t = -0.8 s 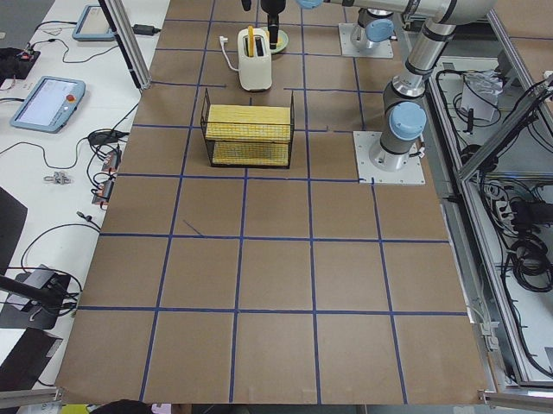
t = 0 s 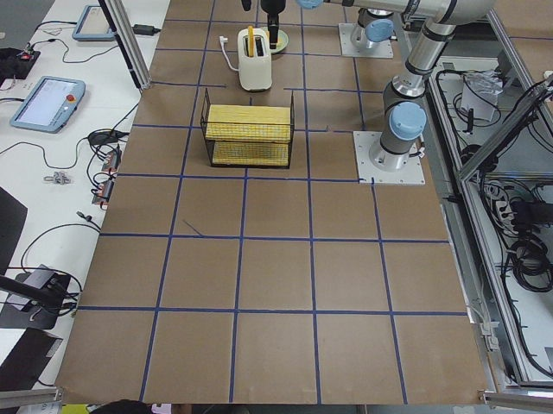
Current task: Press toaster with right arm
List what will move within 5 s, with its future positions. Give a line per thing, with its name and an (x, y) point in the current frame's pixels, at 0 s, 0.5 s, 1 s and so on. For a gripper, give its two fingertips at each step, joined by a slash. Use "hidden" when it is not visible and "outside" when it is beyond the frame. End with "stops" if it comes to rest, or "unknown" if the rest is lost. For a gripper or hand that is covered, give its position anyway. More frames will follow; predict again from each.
left gripper: (245, 10)/(248, 10) (245, 10)/(248, 10) (245, 10)/(248, 10) (245, 10)/(248, 10) (245, 10)/(248, 10) (245, 10)/(248, 10) (246, 13)/(248, 13) (246, 20)/(249, 20) (247, 27)/(250, 27) (247, 31)/(250, 31) (247, 35)/(250, 35)

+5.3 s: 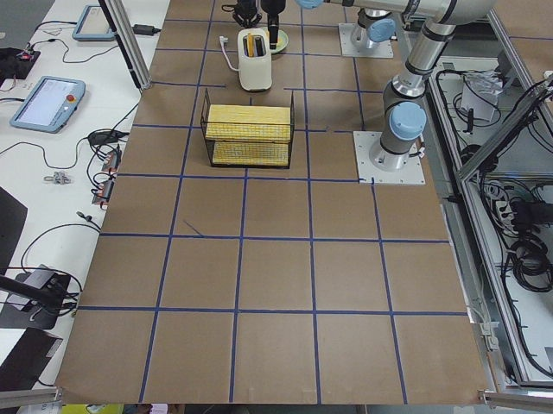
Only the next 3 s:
left gripper: (247, 38)/(250, 38) (248, 40)/(250, 40) (247, 33)/(250, 33) (246, 19)/(249, 19) (245, 10)/(248, 10) stops

